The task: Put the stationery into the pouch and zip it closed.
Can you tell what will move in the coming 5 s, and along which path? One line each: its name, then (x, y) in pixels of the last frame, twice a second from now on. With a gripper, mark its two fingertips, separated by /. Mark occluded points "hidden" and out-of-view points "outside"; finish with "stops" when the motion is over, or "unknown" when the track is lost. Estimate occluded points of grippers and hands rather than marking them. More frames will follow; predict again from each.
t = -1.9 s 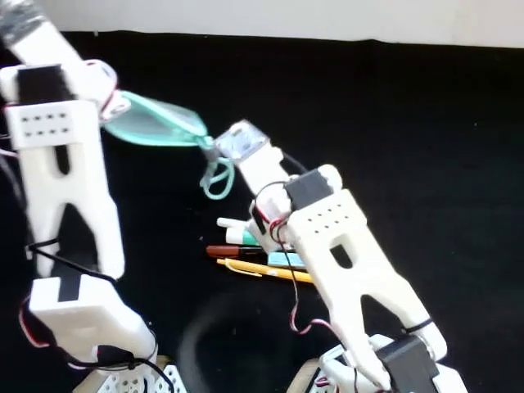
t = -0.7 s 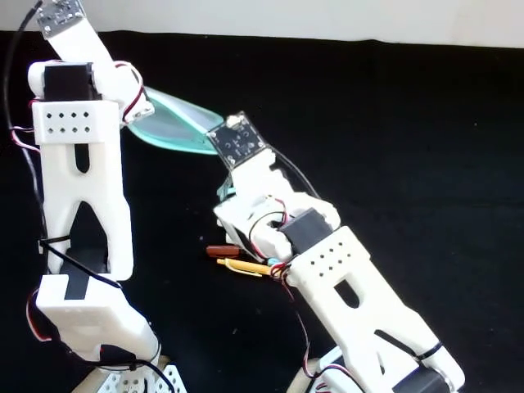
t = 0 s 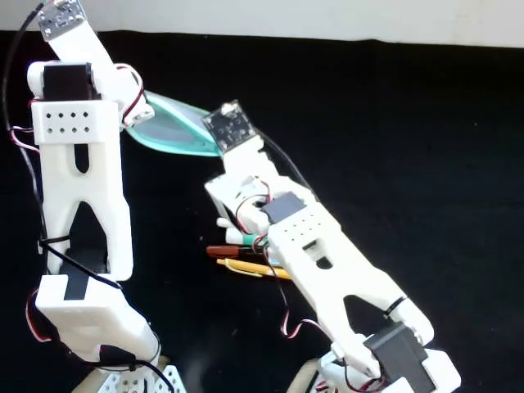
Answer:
translucent pouch with mint zipper: (177, 127) (178, 122) (173, 108) (174, 116) (179, 126) (185, 134) (191, 136) (198, 136) (222, 145) (215, 139) (190, 125)
left gripper: (128, 112)/(132, 105) (128, 114)/(132, 106) (122, 109)/(125, 101) (123, 120)/(124, 112) (128, 134)/(128, 126) (133, 148)/(132, 140) (138, 148)/(137, 140) (143, 145)/(142, 137) (169, 146)/(169, 137) (163, 139)/(163, 131) (137, 129)/(136, 121)
right gripper: (217, 171)/(247, 160) (227, 151)/(244, 145) (223, 126)/(232, 122) (224, 127)/(233, 123) (229, 130)/(238, 126) (235, 131)/(243, 127) (241, 131)/(249, 127) (246, 131)/(255, 127) (277, 154)/(287, 149) (294, 173)/(316, 165) (295, 199)/(329, 184)

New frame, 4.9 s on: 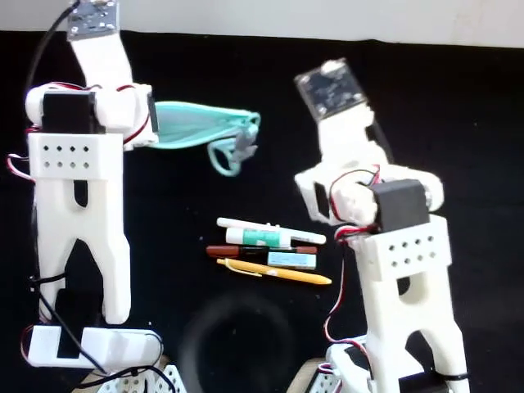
translucent pouch with mint zipper: (195, 127) (169, 120) (159, 117) (159, 117) (159, 117) (159, 117) (159, 118) (159, 120) (158, 120) (156, 121) (154, 123)
green and white glue stick: (258, 237) (258, 237) hidden hidden hidden hidden hidden (201, 89) (151, 77) (144, 82) hidden
brown and black marker: (261, 251) (261, 251) (261, 251) (261, 251) (260, 247) (256, 239) stops
left gripper: (142, 130)/(141, 122) (118, 126)/(117, 117) (109, 124)/(108, 115) (109, 124)/(108, 115) (109, 124)/(108, 115) (109, 124)/(108, 115) (109, 124)/(108, 116) (109, 124)/(108, 116) (109, 124)/(108, 116) (108, 121)/(107, 113) (104, 117)/(105, 109)
right gripper: (300, 188)/(337, 174) (275, 243)/(300, 224) (263, 262)/(280, 240) (260, 256)/(271, 232) (258, 247)/(266, 225) (257, 229)/(266, 213) (239, 164)/(260, 151) (185, 96)/(214, 84) (136, 81)/(163, 73) (129, 87)/(157, 79) (128, 94)/(163, 83)

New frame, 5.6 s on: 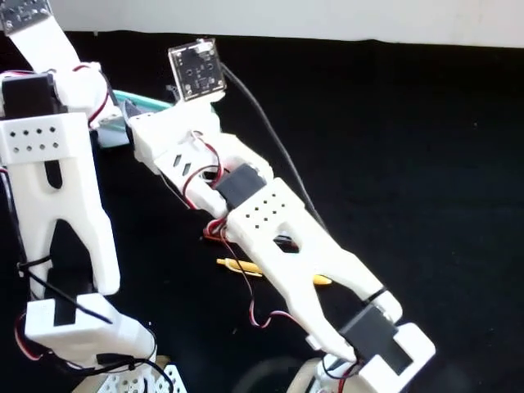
translucent pouch with mint zipper: (151, 124) (162, 112) (197, 110) (211, 127) (215, 121) (214, 115) (215, 111) (217, 107) (215, 107) (214, 113) (214, 115)
left gripper: (101, 112)/(102, 104) (106, 105)/(107, 97) (141, 103)/(142, 95) (158, 116)/(160, 107) (162, 101)/(165, 93) (158, 88)/(161, 80) (158, 80)/(161, 72) (161, 77)/(163, 69) (159, 78)/(161, 70) (159, 83)/(161, 74) (159, 84)/(161, 76)
right gripper: (127, 102)/(170, 88) (176, 79)/(216, 73) (332, 64)/(361, 80) (358, 88)/(387, 100) (355, 110)/(382, 116) (353, 118)/(379, 123) (352, 121)/(378, 125) (352, 121)/(378, 125) (332, 150)/(357, 149) (283, 222)/(303, 207) (273, 264)/(286, 241)

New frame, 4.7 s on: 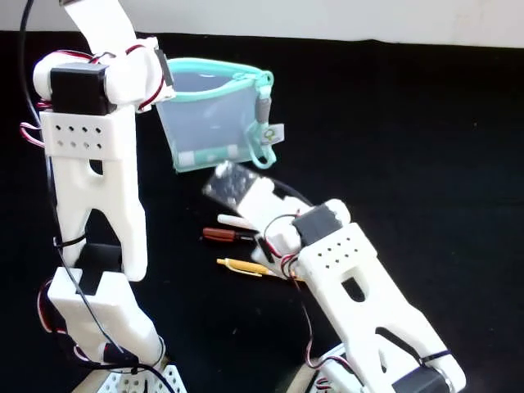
light blue eraser: hidden hidden hidden (280, 189) (237, 66) (198, 53) (189, 79) (198, 112) (208, 146) (210, 152) (210, 152)
yellow pen: (274, 272) (274, 272) (273, 269) (272, 273) (272, 273) (272, 273) (272, 273) (272, 273) (272, 273) (272, 247) (272, 213)
white pen: (272, 228) hidden hidden (273, 207) stops
brown and black marker: (257, 238) (257, 238) (255, 242) (257, 224) stops
right gripper: (264, 251)/(282, 230) (279, 273)/(289, 248) (282, 263)/(288, 246) (273, 196)/(288, 185) (226, 69)/(249, 62) (189, 56)/(210, 50) (192, 108)/(208, 98) (219, 185)/(232, 169) (246, 261)/(256, 240) (252, 243)/(262, 225) (252, 201)/(263, 189)

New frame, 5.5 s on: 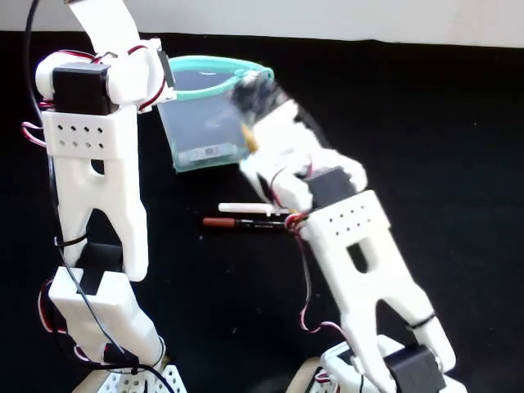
yellow pen: (272, 180) (235, 60) (201, 27) (202, 59) (212, 101) (219, 135) stops
white pen: (273, 210) (273, 210) (273, 210) (273, 210) (273, 210) (273, 210) (273, 210) (274, 213) (277, 220) hidden hidden
brown and black marker: (257, 224) (257, 224) (257, 224) (257, 224) (257, 224) (257, 224) hidden hidden hidden (264, 219) (248, 217)
right gripper: (252, 160)/(264, 153) (226, 25)/(241, 23) (192, 0)/(207, 0) (209, 17)/(230, 17) (241, 39)/(267, 39) (264, 79)/(292, 75) (251, 192)/(265, 169) (244, 230)/(252, 206) (240, 219)/(248, 204) (244, 179)/(255, 170) (235, 89)/(252, 83)

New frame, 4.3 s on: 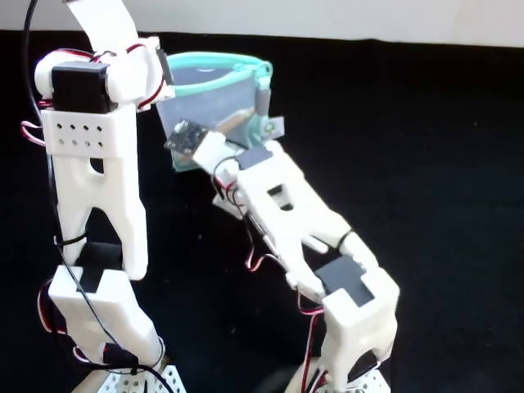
white pen: (278, 223) hidden (255, 102) (208, 44) (197, 50) (209, 99) (217, 129) (217, 129) (217, 129) (216, 128) (214, 123)
brown and black marker: (254, 223) (255, 218) (238, 215) stops
left gripper: (158, 83)/(160, 75) (157, 82)/(158, 74) (157, 83)/(159, 75) (157, 83)/(159, 75) (157, 83)/(159, 75) (157, 83)/(159, 75) (157, 83)/(159, 75) (157, 83)/(159, 75) (158, 80)/(160, 72) (159, 74)/(161, 66) (154, 69)/(155, 61)
right gripper: (238, 213)/(246, 202) (238, 125)/(253, 118) (229, 36)/(251, 31) (191, 10)/(210, 9) (176, 0)/(201, 0) (178, 1)/(211, 0) (217, 18)/(253, 17) (248, 89)/(279, 86) (209, 168)/(236, 159) (216, 184)/(237, 173) (225, 176)/(248, 165)

